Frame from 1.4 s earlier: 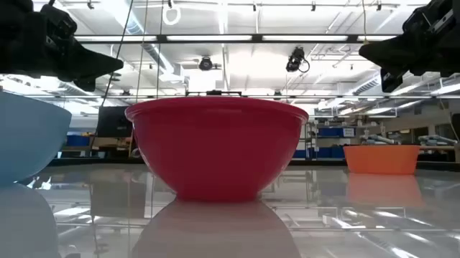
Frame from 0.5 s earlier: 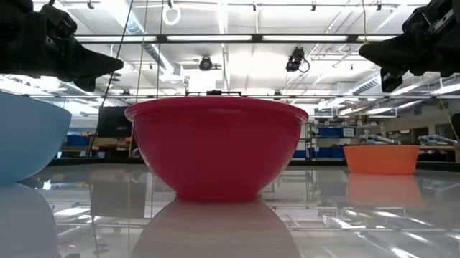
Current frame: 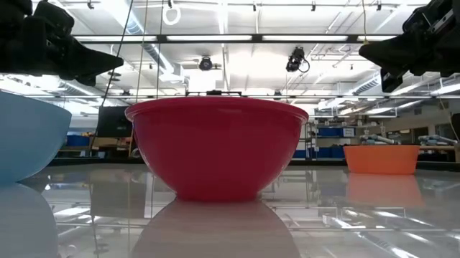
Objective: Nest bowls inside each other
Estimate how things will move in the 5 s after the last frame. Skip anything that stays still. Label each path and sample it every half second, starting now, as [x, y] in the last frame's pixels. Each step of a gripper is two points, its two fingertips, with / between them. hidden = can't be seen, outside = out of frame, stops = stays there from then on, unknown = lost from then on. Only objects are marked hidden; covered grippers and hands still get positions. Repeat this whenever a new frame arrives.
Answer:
light blue bowl: [26, 136] [26, 136] [26, 136] [26, 136] [26, 136] [31, 137] [56, 140] [81, 143] [84, 144] [72, 142] [61, 140]
robot's left gripper: [121, 63]/[121, 63] [119, 33]/[119, 32] [120, 58]/[119, 57] [93, 63]/[91, 61] [103, 93]/[101, 91] [48, 105]/[25, 93] [55, 143]/[36, 143] [137, 127]/[134, 128] [177, 97]/[177, 99] [169, 123]/[171, 126] [135, 157]/[130, 156]
robot's right gripper: [360, 42]/[359, 44] [360, 41]/[359, 43] outside/[368, 2] [343, 78]/[343, 80] [316, 82]/[317, 84] [272, 96]/[276, 101] [262, 95]/[267, 101] [269, 117]/[275, 120] [259, 133]/[266, 134] [254, 128]/[261, 130] [261, 135]/[267, 136]

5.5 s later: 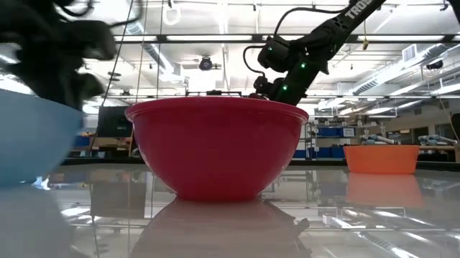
light blue bowl: [32, 136] [23, 135] [23, 135] [24, 135] [26, 134] [30, 135] [27, 130] stops
orange bowl: [382, 159] [382, 159] [382, 159] [382, 159] [382, 159] [382, 159] [382, 159] [382, 159] [382, 159] [379, 158] [329, 138]
dark blue patterned bowl: hidden hidden [185, 102] [83, 61] [23, 100] [17, 110] [8, 96] [6, 92] stops
robot's left gripper: [80, 126]/[69, 121] [107, 105]/[102, 104] [111, 90]/[114, 90] [111, 95]/[116, 96] [111, 95]/[116, 97] [112, 93]/[117, 95] [117, 92]/[122, 93] [118, 93]/[122, 95] [118, 93]/[121, 96] [133, 84]/[137, 85] [132, 85]/[138, 84]
robot's right gripper: [257, 132]/[263, 133] [250, 152]/[256, 153] [202, 109]/[203, 110] [91, 52]/[93, 53] outside outside/[29, 83] outside/[22, 71] [167, 80]/[180, 80] [320, 104]/[326, 100] [367, 148]/[371, 146] [329, 133]/[329, 133]

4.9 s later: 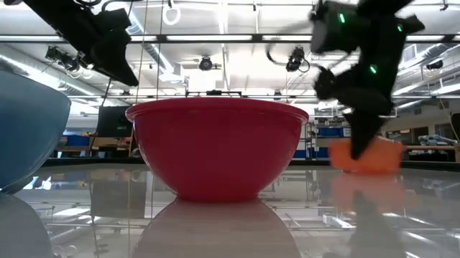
red bowl: [217, 146] [217, 146] [217, 146] [217, 146] [217, 146] [214, 145] [211, 144] [211, 137] [201, 134] [182, 126] [171, 119]
orange bowl: [367, 155] [178, 70] [13, 50] [17, 80] hidden hidden hidden hidden hidden hidden hidden
robot's left gripper: [133, 84]/[137, 84] [140, 90]/[145, 89] [143, 93]/[148, 93] [143, 94]/[148, 93] [140, 96]/[145, 96] [139, 98]/[143, 98] [139, 98]/[143, 98] [138, 100]/[142, 99] stops
robot's right gripper: [355, 149]/[355, 149] [169, 42]/[169, 42] outside outside [5, 1]/[23, 11] [224, 71]/[213, 85] [222, 90]/[214, 96] [228, 109]/[228, 113] [241, 130]/[239, 133] [217, 96]/[218, 106] [220, 91]/[221, 99]

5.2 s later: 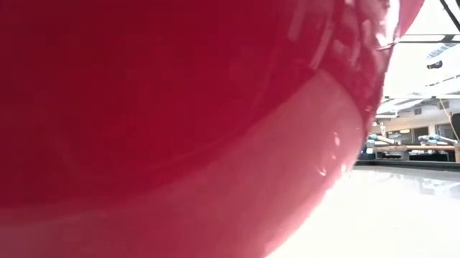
red bowl: [180, 120] [175, 120] [226, 125] [364, 118] [364, 119] [235, 75] [42, 7] [30, 26] [18, 77] [16, 87] [16, 87]
robot's left gripper: [137, 101]/[141, 101] [137, 102]/[141, 100] [137, 102]/[141, 100] [137, 102]/[141, 100] [137, 102]/[141, 101] [143, 81]/[133, 76] [135, 66]/[134, 64] [131, 68]/[131, 66] [131, 68]/[131, 66] [130, 68]/[130, 64] [176, 31]/[176, 22]
robot's right gripper: [213, 39]/[215, 57] [188, 71]/[189, 106] [153, 57]/[153, 61] [230, 53]/[225, 72] [360, 93]/[321, 119] [198, 55]/[197, 61] outside [35, 15]/[39, 20] [42, 21]/[56, 40] [111, 11]/[125, 33] [263, 13]/[266, 24]

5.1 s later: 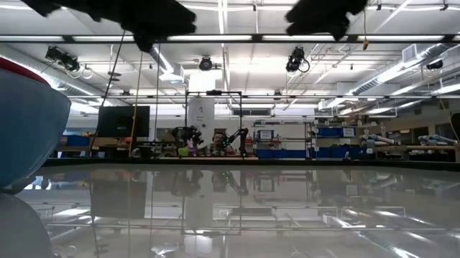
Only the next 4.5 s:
robot's left gripper: [192, 29]/[192, 19] [176, 19]/[176, 12] [161, 62]/[163, 57] [127, 62]/[126, 56] [124, 69]/[122, 63] [123, 65]/[120, 60] [122, 71]/[118, 66] [124, 73]/[121, 68] stops
robot's right gripper: [282, 9]/[283, 23] [347, 2]/[342, 16] [348, 14]/[342, 25] [349, 21]/[343, 32] [357, 34]/[351, 44] [368, 23]/[361, 34] [369, 27]/[361, 40] stops

